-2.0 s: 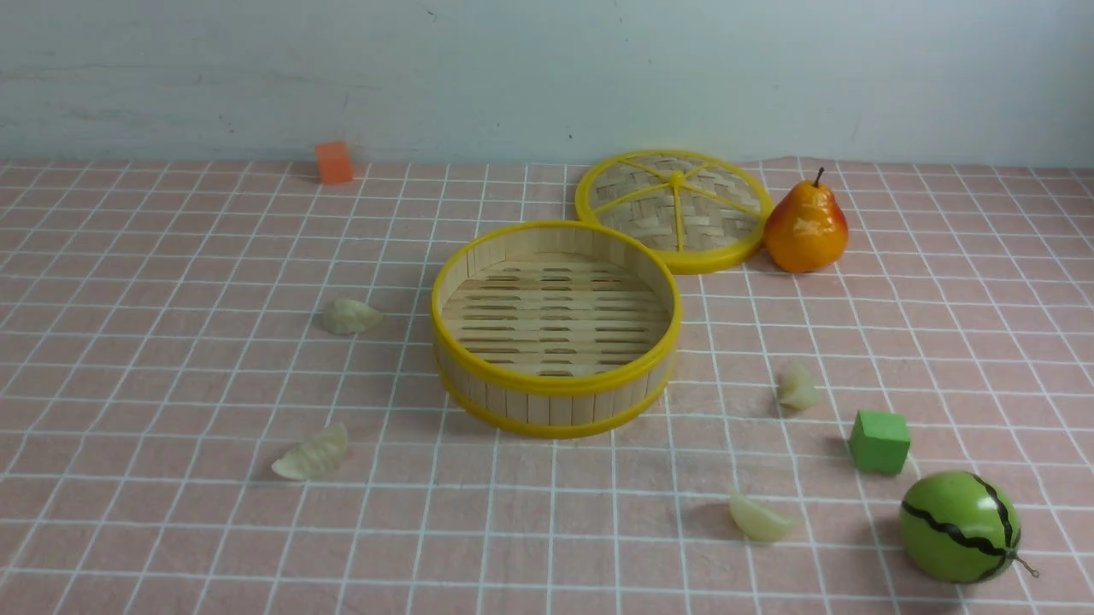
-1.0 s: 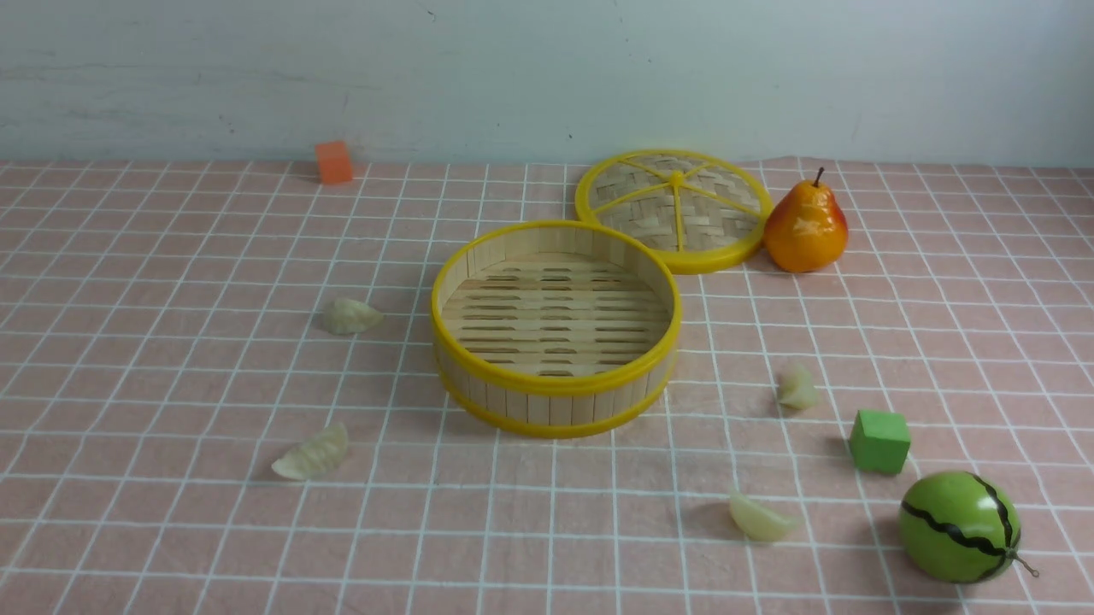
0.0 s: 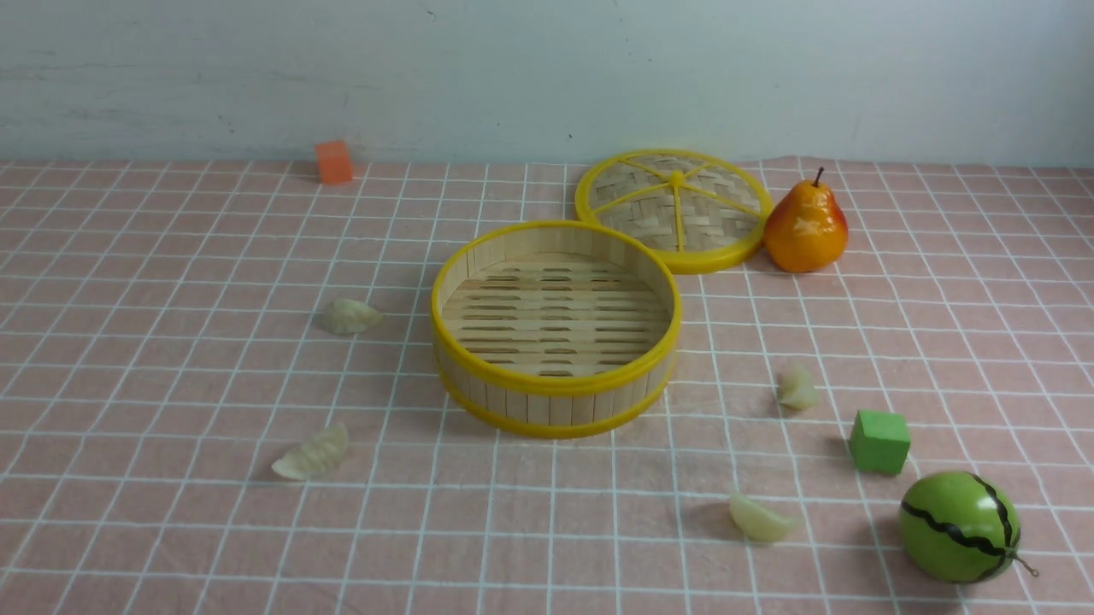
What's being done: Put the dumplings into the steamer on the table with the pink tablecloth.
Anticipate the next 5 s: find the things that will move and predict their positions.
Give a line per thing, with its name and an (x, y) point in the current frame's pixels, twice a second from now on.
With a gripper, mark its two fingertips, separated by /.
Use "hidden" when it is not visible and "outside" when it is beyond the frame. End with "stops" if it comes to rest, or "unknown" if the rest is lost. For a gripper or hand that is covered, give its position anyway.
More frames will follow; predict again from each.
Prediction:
pale dumpling: (350, 316) (350, 316) (350, 316) (350, 316) (358, 306) (398, 257) (477, 248) (492, 298) stops
robot's left gripper: outside (39, 299)/(39, 299) (309, 257)/(309, 257) (359, 279)/(364, 277) (351, 299)/(405, 272) (357, 298)/(394, 290) (489, 206)/(513, 205) (502, 250)/(551, 258) (360, 261)/(408, 267) (334, 410)/(384, 426) (346, 425)/(381, 434)
robot's right gripper: outside (1075, 430)/(1077, 430) (872, 513)/(874, 512) (876, 532)/(878, 531) (863, 525)/(866, 523) (850, 527)/(855, 525) (847, 521)/(852, 519) (848, 525)/(854, 522) (858, 547)/(864, 543) (848, 532)/(854, 529) (850, 538)/(856, 535)

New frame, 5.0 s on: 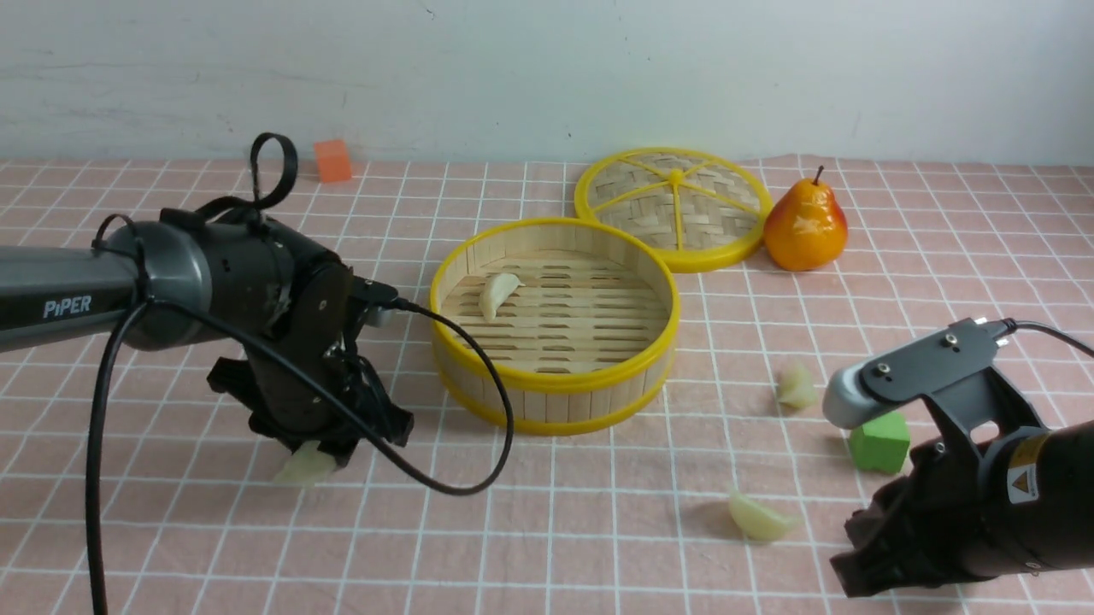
pale dumpling: (309, 460) (417, 294) (469, 322) (521, 350) (532, 355) stops
pale dumpling: (795, 388) (795, 388) (795, 388) (795, 388) (798, 391) (802, 396) hidden (586, 273) stops
pale dumpling: (759, 519) (759, 519) (759, 519) (759, 519) (759, 519) (759, 519) (759, 519) (759, 519) (759, 519) (764, 533) (651, 292)
robot's left gripper: (346, 425)/(381, 434) (440, 251)/(478, 254) (536, 300)/(569, 305) (436, 86)/(485, 90) (93, 309)/(94, 309) (41, 563)/(42, 563) (80, 507)/(81, 507) (74, 528)/(74, 528) (82, 513)/(82, 513) stops
robot's right gripper: (850, 538)/(856, 535) (845, 527)/(851, 523) (855, 544)/(863, 539) (834, 417)/(886, 411) (769, 374)/(817, 372) (781, 376)/(811, 372) (591, 251)/(616, 241) (585, 274)/(638, 250) (694, 465)/(741, 437) (732, 540)/(753, 520) (625, 295)/(648, 278)

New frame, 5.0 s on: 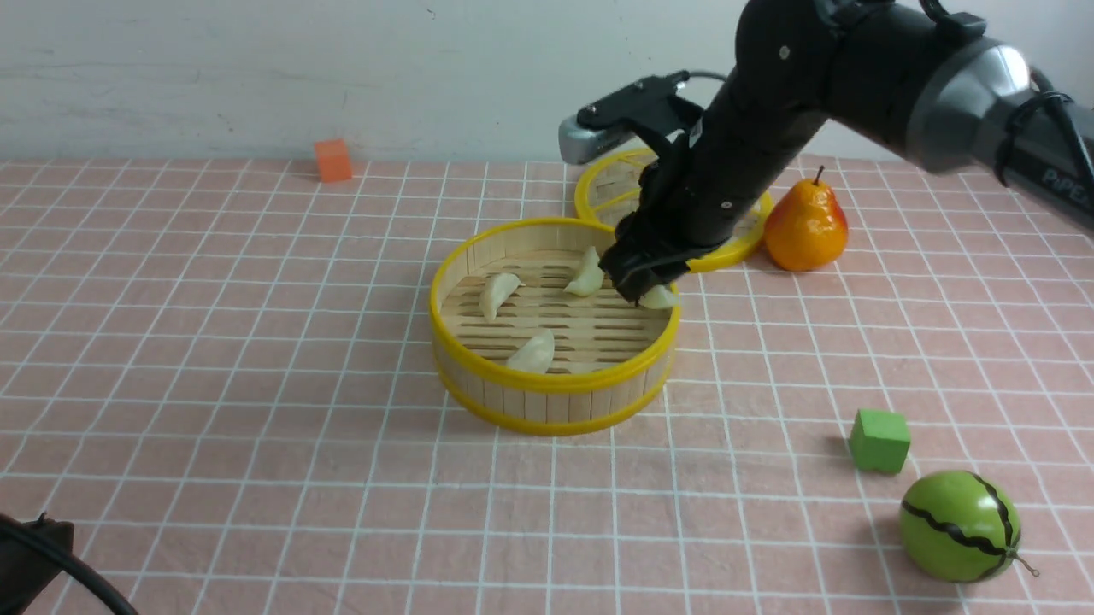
pale dumpling: (651, 292) (595, 326) (609, 333) stops
robot's left gripper: (84, 509)/(85, 509) (83, 507)/(86, 508) (79, 514)/(84, 516) (77, 515)/(85, 517) (76, 515)/(86, 517) (75, 517)/(86, 519) (72, 521)/(85, 524) (70, 521)/(87, 525) (23, 568)/(40, 572) outside outside
robot's right gripper: (625, 295)/(648, 278) (592, 323)/(640, 290) outside (1074, 383)/(1074, 383) outside outside outside outside stops

